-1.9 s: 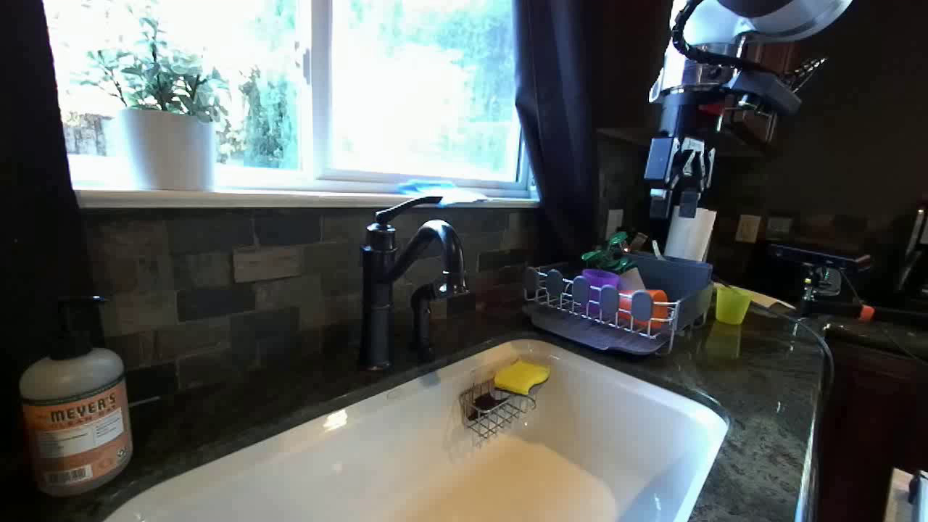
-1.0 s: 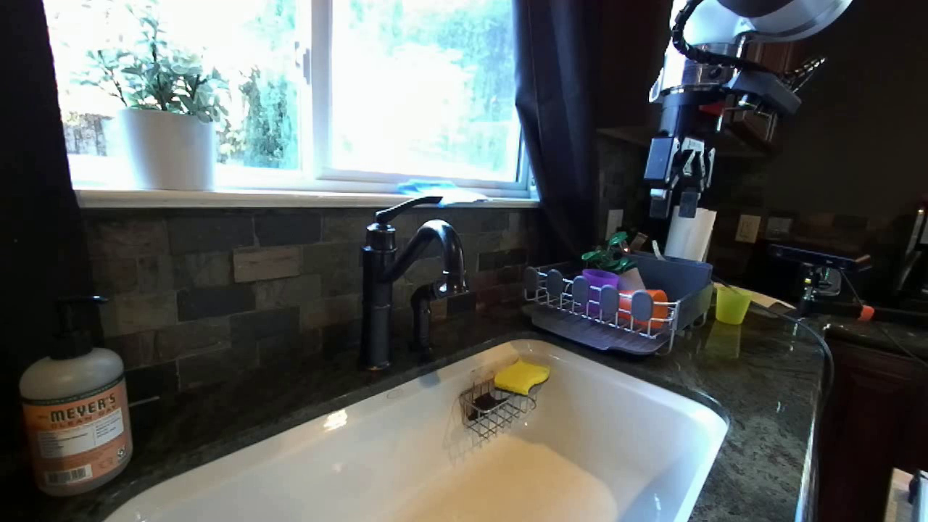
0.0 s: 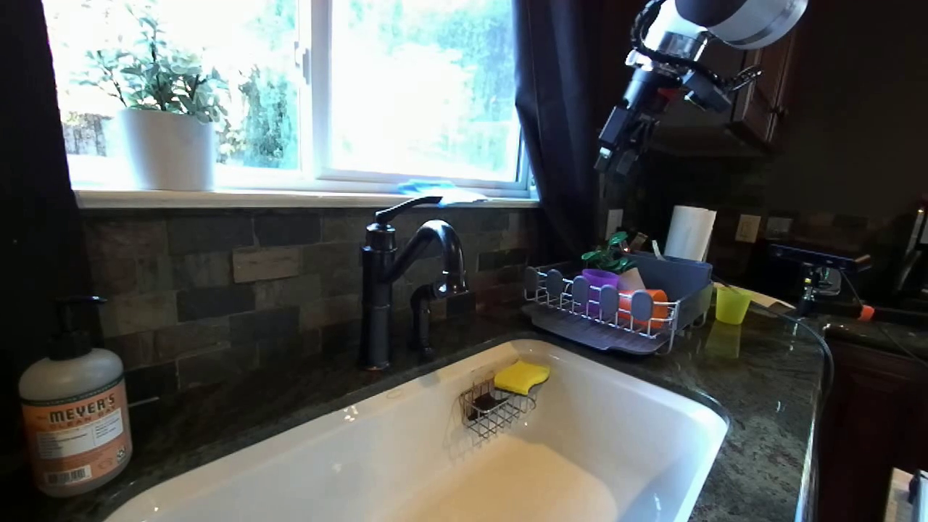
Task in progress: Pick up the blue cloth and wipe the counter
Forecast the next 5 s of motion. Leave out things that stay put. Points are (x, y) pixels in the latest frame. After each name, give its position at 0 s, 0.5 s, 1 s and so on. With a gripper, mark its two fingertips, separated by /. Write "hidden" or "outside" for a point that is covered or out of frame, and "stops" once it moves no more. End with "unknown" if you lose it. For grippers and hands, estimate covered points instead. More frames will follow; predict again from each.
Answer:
blue cloth: (439, 191) (439, 191) (439, 191) (439, 191) (439, 191) (439, 191) (439, 191) (437, 189) (438, 188) (444, 186) (463, 184)
gripper: (621, 173)/(602, 172) (589, 163)/(564, 161) (581, 158)/(555, 155) (528, 165)/(501, 164) (486, 166)/(460, 164) (479, 169)/(453, 168) (466, 183)/(441, 184) (460, 193)/(435, 195) (451, 192)/(440, 193) (446, 190)/(444, 190) (461, 183)/(460, 183)

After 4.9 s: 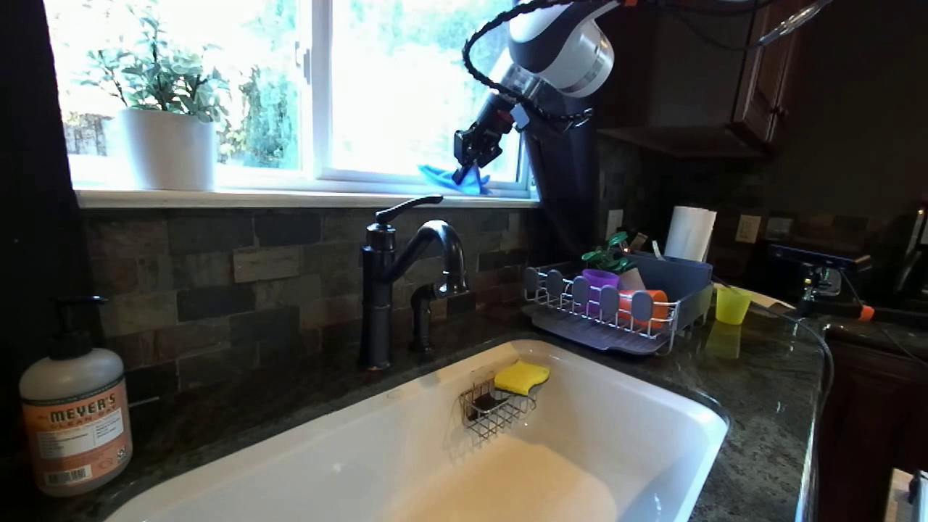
blue cloth: (457, 180) (501, 209) (516, 241) (515, 273) (507, 293) (494, 301) (481, 309) (470, 317) (466, 322) (445, 326) (452, 326)
gripper: (458, 182)/(456, 182) (513, 212)/(511, 212) (518, 224)/(517, 224) (519, 274)/(518, 275) (511, 304)/(510, 304) (496, 311)/(494, 312) (479, 307)/(477, 307) (464, 329)/(462, 329) (474, 321)/(472, 322) (440, 329)/(438, 329) (457, 327)/(456, 328)

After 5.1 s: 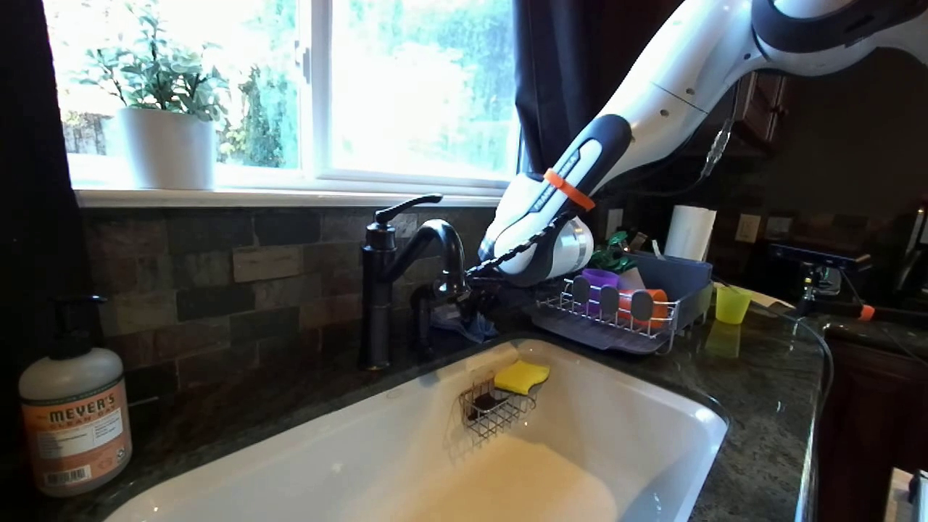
blue cloth: (461, 325) (457, 329) (448, 342) (439, 356) (433, 357) (427, 358) (403, 370) (391, 392) (387, 400) (391, 395) (421, 379)
gripper: (466, 327)/(464, 328) (456, 333)/(455, 333) (461, 337)/(459, 337) (438, 357)/(437, 357) (446, 363)/(444, 363) (446, 352)/(444, 352) (403, 373)/(401, 373) (398, 382)/(397, 383) (389, 400)/(386, 402) (389, 395)/(387, 397) (425, 383)/(422, 384)

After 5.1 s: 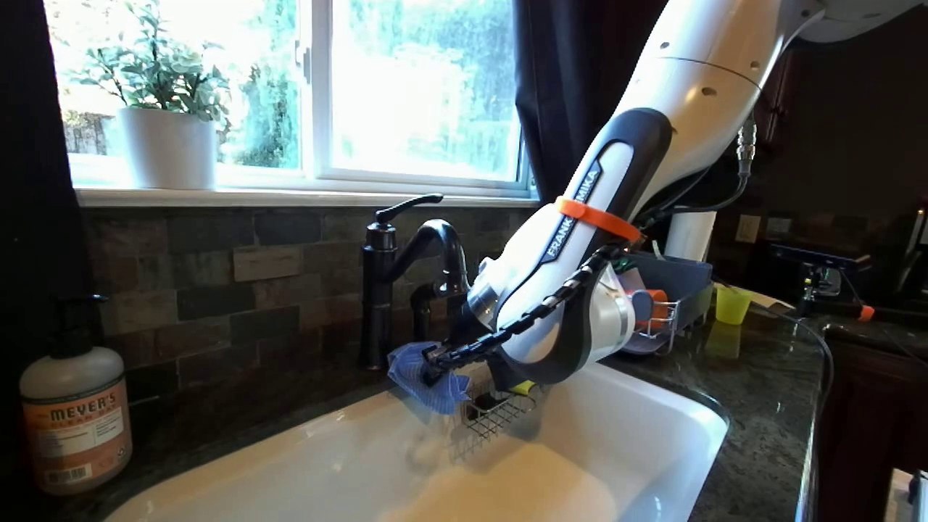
blue cloth: (426, 377) (415, 367) (406, 368) (424, 329) (462, 263) (499, 197) (507, 173) (472, 160) (443, 167) (435, 173) (427, 177)
gripper: (428, 381)/(426, 382) (425, 368)/(422, 368) (407, 366)/(404, 366) (391, 325)/(389, 326) (487, 265)/(485, 265) (525, 179)/(524, 179) (517, 173)/(515, 173) (475, 156)/(473, 155) (445, 164)/(444, 164) (441, 171)/(440, 171) (432, 170)/(424, 169)

